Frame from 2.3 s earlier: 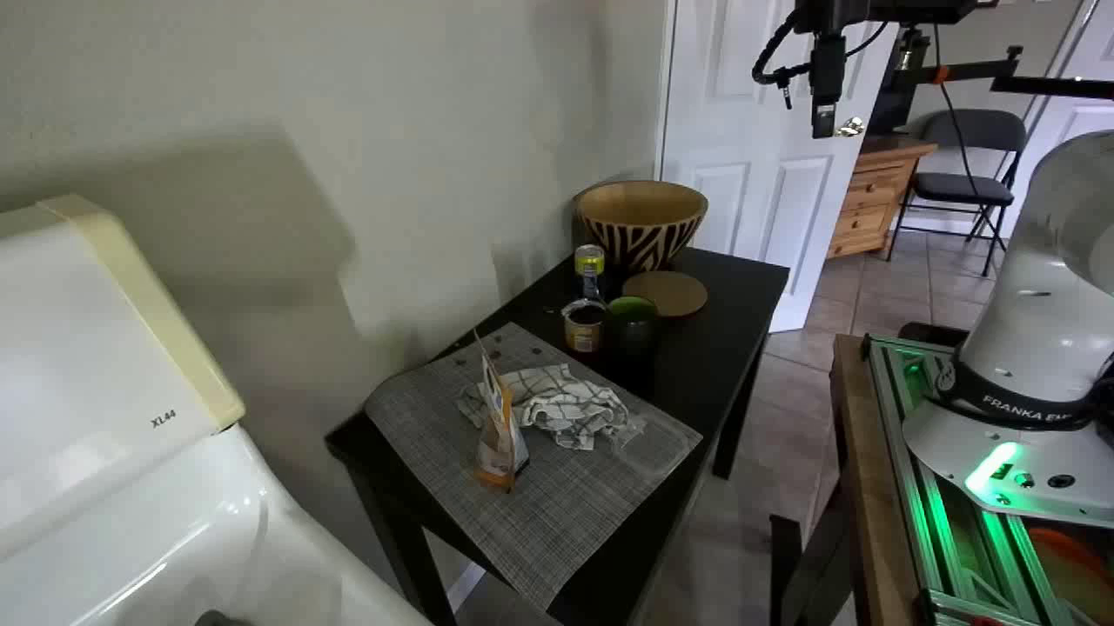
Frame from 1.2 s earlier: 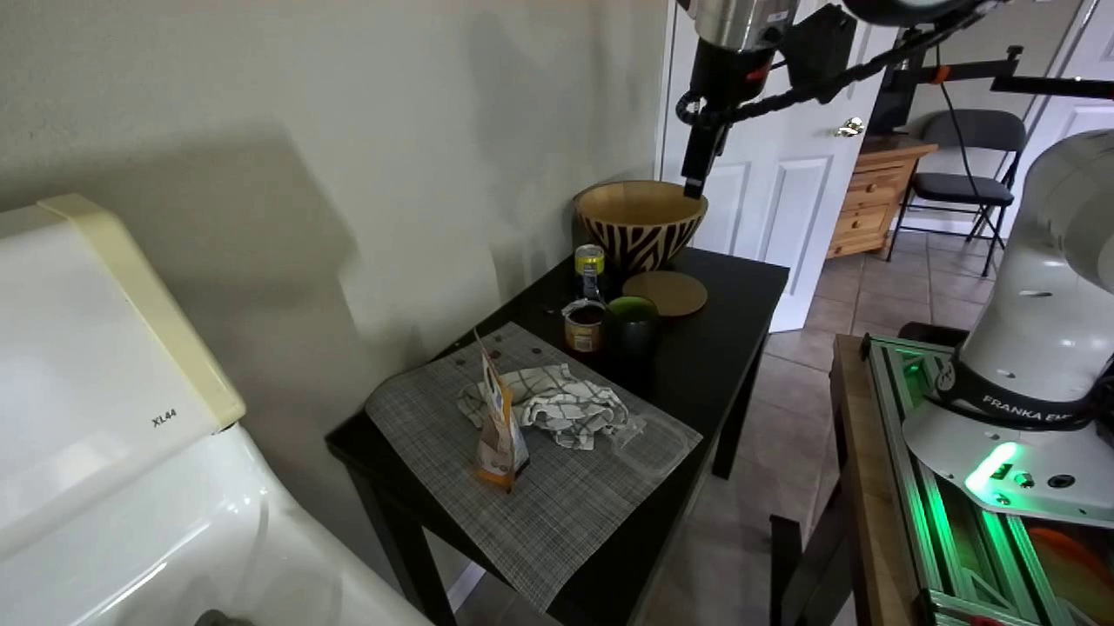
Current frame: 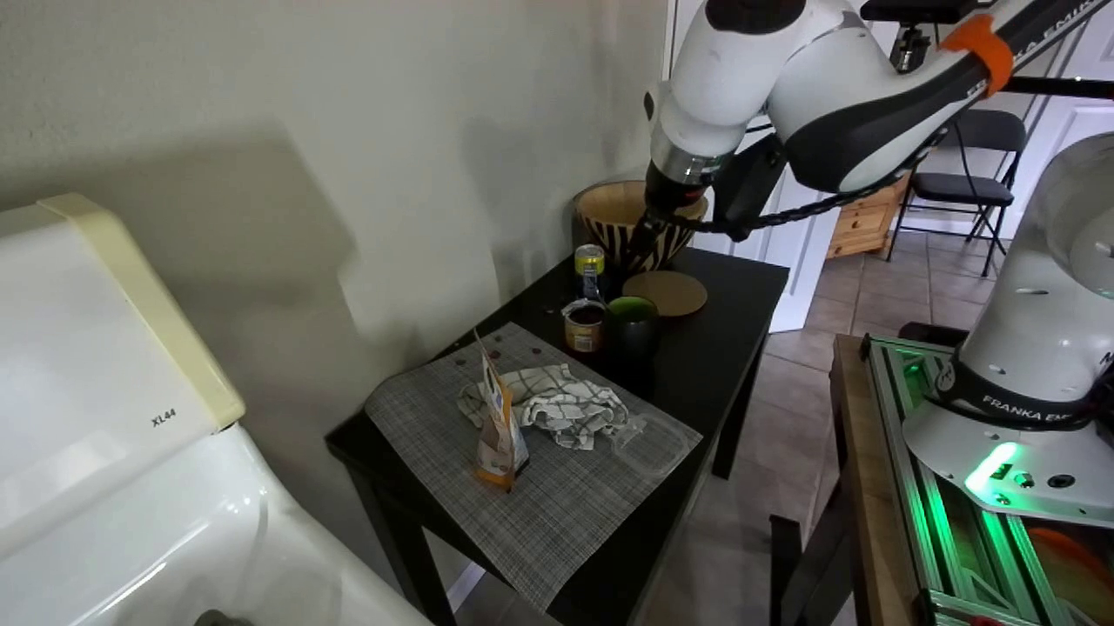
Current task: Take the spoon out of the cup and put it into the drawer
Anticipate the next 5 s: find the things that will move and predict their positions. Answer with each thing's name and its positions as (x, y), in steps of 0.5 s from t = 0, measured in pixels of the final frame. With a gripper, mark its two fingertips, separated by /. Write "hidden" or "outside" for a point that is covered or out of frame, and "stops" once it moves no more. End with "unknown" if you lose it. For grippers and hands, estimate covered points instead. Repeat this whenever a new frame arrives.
gripper: (665, 209)/(639, 252) (657, 239)/(639, 288) (625, 254)/(609, 301) (601, 275)/(587, 315) (587, 299)/(581, 311) (574, 291)/(572, 294) (598, 274)/(572, 294) (636, 254)/(590, 280) (637, 255)/(592, 280) (629, 274)/(586, 300) (620, 294)/(598, 309)

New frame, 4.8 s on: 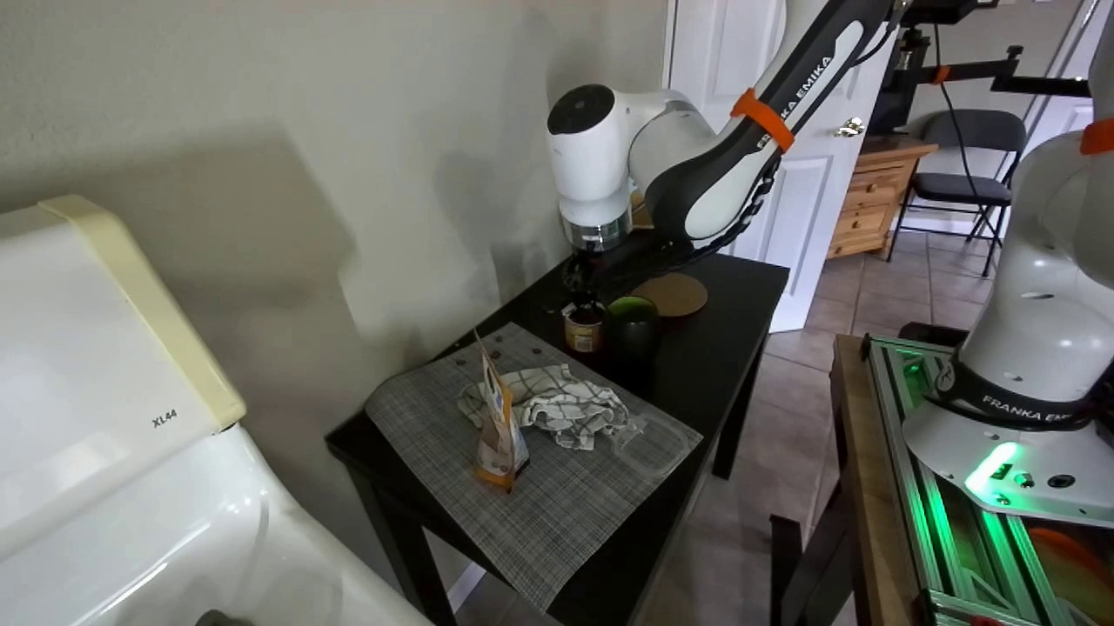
metal spoon: (609, 311) (609, 311) (623, 300) (636, 212) (641, 140) (673, 140) (667, 154) (636, 165) (624, 192) (621, 220) hidden
gripper: (624, 287)/(592, 308) (613, 300)/(605, 305) (612, 283)/(608, 286) (628, 189)/(623, 191) (642, 93)/(638, 93) (684, 119)/(680, 119) (668, 114)/(665, 116) (616, 145)/(613, 146) (622, 166)/(620, 168) (622, 212)/(620, 214) (615, 152)/(601, 169)

